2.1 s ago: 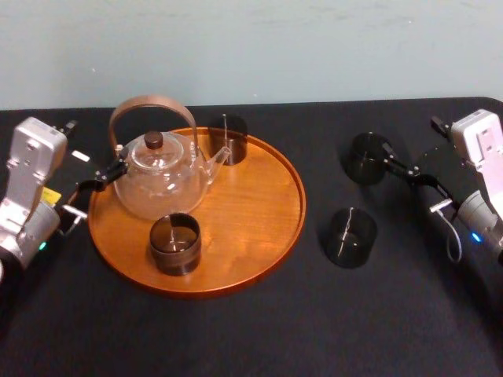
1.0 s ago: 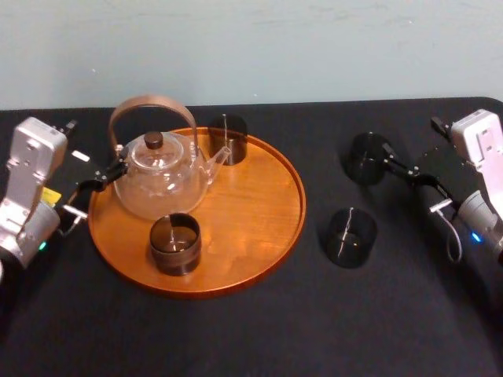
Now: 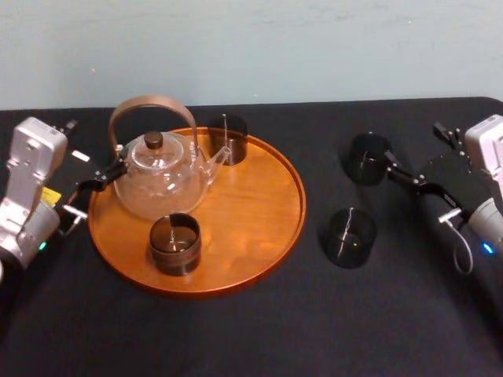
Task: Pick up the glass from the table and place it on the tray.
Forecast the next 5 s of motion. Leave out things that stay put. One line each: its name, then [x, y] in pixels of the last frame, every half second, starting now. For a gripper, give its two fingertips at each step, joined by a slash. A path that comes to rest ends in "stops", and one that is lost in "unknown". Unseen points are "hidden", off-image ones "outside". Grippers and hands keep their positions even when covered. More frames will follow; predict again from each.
smoky glass cup: [351, 238] [351, 238] [351, 238] [351, 238] [351, 238] [351, 238] [351, 238] [349, 234] [348, 234] [349, 232] [346, 222]
robot's right gripper: [390, 158]/[435, 133] [381, 193]/[424, 166] [366, 234]/[406, 204] [351, 248]/[389, 217] [348, 255]/[385, 225] [343, 261]/[378, 232] [337, 257]/[372, 228] [327, 246]/[361, 218] [327, 246]/[359, 219] [328, 245]/[359, 219] [328, 235]/[359, 208]

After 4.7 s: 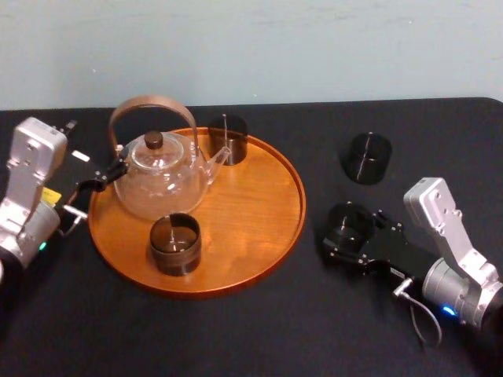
smoky glass cup: [349, 232] [344, 215] [315, 214] [286, 214] [257, 213] [250, 219] [244, 225] [240, 229] stops
robot's right gripper: [328, 244]/[359, 218] [324, 228]/[356, 201] [293, 218]/[324, 187] [261, 220]/[292, 188] [239, 229]/[267, 196] [227, 235]/[255, 201] [222, 242]/[250, 209] [222, 246]/[250, 213] [223, 245]/[250, 213] [222, 247]/[252, 211] [229, 250]/[259, 215]

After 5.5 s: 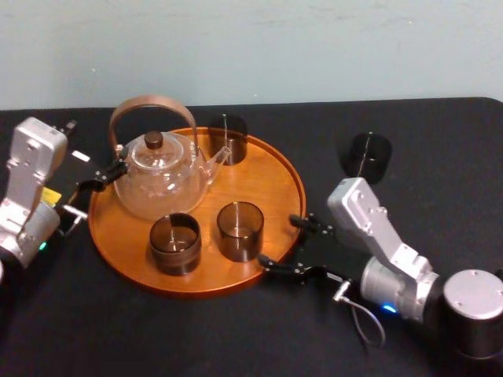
robot's right gripper: [260, 259]/[291, 224] [318, 226]/[352, 197] [363, 189]/[401, 168] [375, 183]/[414, 166] [368, 169]/[405, 153] [364, 166]/[400, 151] [359, 165]/[395, 150] [353, 163]/[389, 148] stops

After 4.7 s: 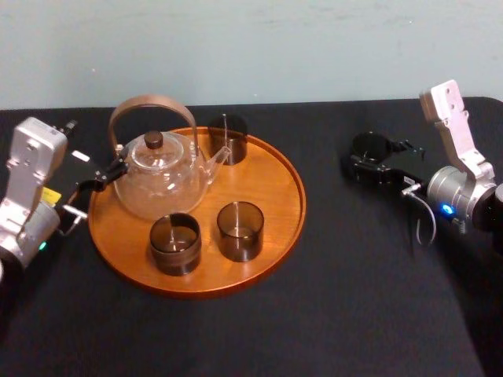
smoky glass cup: [369, 159] [369, 159] [369, 159] [369, 159] [369, 159] [367, 159] [360, 161] [348, 154] [322, 151] [294, 155] [278, 162]
robot's right gripper: [356, 162]/[388, 148] [356, 162]/[388, 148] [356, 162]/[388, 148] [356, 162]/[388, 148] [356, 162]/[388, 148] [356, 162]/[388, 148] [350, 168]/[382, 153] [339, 161]/[371, 143] [310, 158]/[342, 138] [280, 164]/[310, 142] [265, 171]/[294, 149]

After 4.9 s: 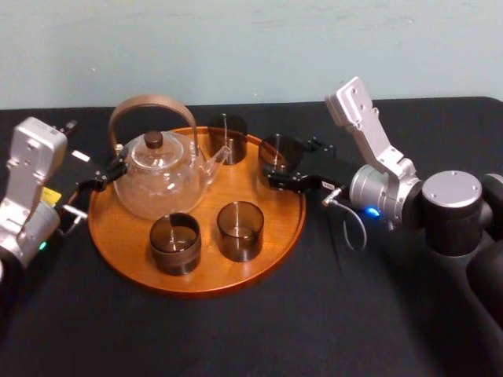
smoky glass cup: [280, 161] [270, 167] [267, 172] [266, 175] stops
robot's right gripper: [267, 170]/[296, 148] [257, 175]/[286, 153] [255, 179]/[283, 157] [253, 182]/[281, 161] [253, 184]/[284, 161] [258, 186]/[289, 164] [272, 200]/[304, 175] [321, 185]/[355, 161] [371, 158]/[409, 141] [377, 155]/[416, 140] [376, 155]/[415, 140]

